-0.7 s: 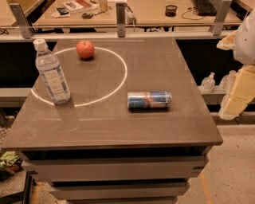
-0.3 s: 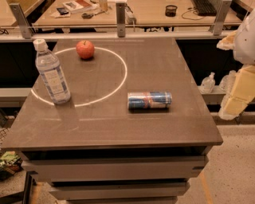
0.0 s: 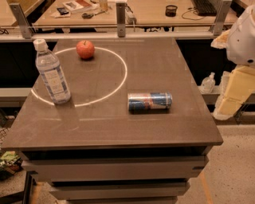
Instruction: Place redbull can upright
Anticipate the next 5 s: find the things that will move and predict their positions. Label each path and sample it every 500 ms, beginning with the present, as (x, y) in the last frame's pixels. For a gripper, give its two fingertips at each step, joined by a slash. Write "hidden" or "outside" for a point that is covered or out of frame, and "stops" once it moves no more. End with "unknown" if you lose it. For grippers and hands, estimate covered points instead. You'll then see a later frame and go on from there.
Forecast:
blue and silver Red Bull can: (150, 101) (150, 100) (150, 100) (150, 101) (149, 101) (149, 101) (150, 101) (150, 101) (150, 100) (147, 96) (144, 81)
robot gripper with yellow fingers: (220, 116)/(213, 44) (193, 121)/(186, 52) (175, 123)/(170, 60) (163, 124)/(159, 67) (156, 125)/(152, 72) (152, 124)/(149, 74) (151, 124)/(147, 77) (150, 123)/(147, 81) (148, 116)/(147, 88) (145, 107)/(144, 90) (141, 92)/(139, 74)

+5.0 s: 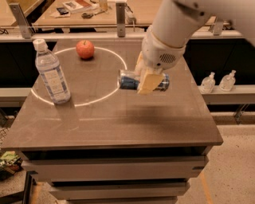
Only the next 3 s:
blue and silver Red Bull can: (144, 81) (149, 77) (148, 76) (146, 75) (148, 76) (150, 79) (151, 82)
robot gripper with yellow fingers: (141, 92)/(139, 74) (145, 87)/(143, 71) (142, 85)/(142, 69) (139, 82)/(141, 68) (140, 83)/(144, 69) (141, 85)/(146, 73) (143, 88)/(147, 76)

